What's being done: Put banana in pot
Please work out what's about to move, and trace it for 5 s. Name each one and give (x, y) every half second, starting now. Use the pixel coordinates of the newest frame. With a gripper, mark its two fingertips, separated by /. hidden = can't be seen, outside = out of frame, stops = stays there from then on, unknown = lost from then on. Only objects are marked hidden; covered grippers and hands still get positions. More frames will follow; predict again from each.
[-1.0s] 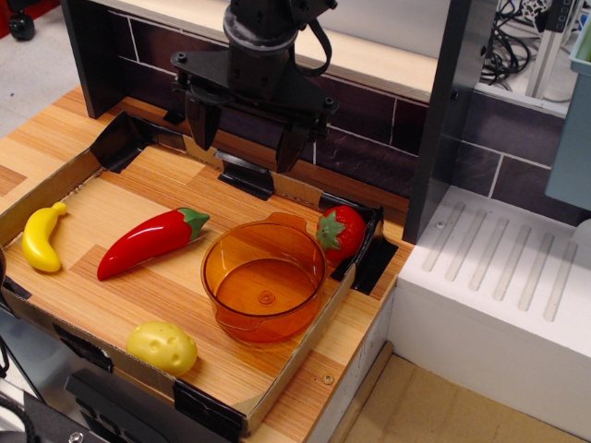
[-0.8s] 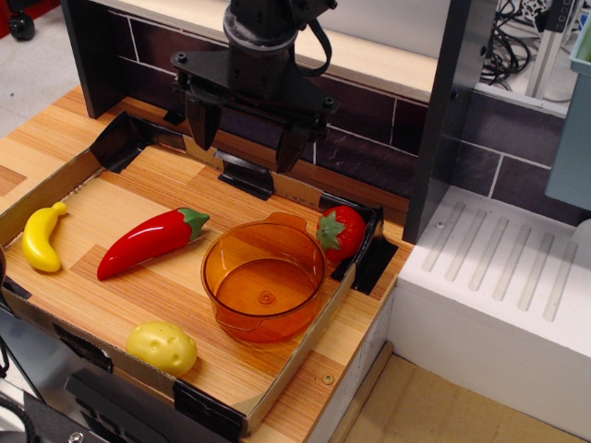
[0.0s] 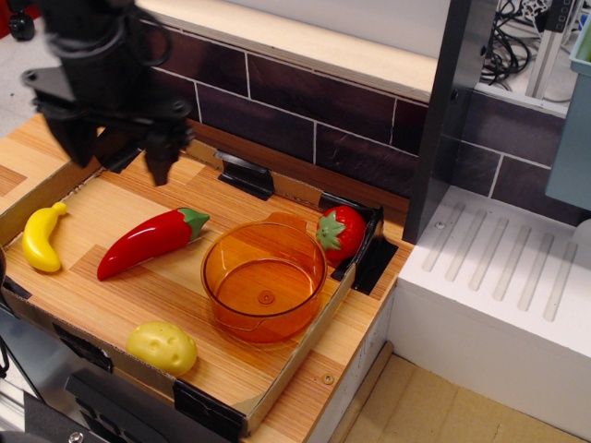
yellow toy banana: (40, 237) (40, 237) (40, 237) (40, 237) (40, 237) (38, 221) (36, 193) (120, 202) (210, 224) (243, 266) (256, 285)
black robot gripper: (82, 166)/(161, 185) (38, 200)/(115, 213) (12, 234)/(89, 238) (1, 248)/(75, 249) (8, 258)/(78, 257) (16, 239)/(68, 236) (16, 211)/(59, 205) (98, 221)/(144, 214) (185, 239)/(232, 236) (214, 265)/(268, 268) (212, 269)/(297, 276)

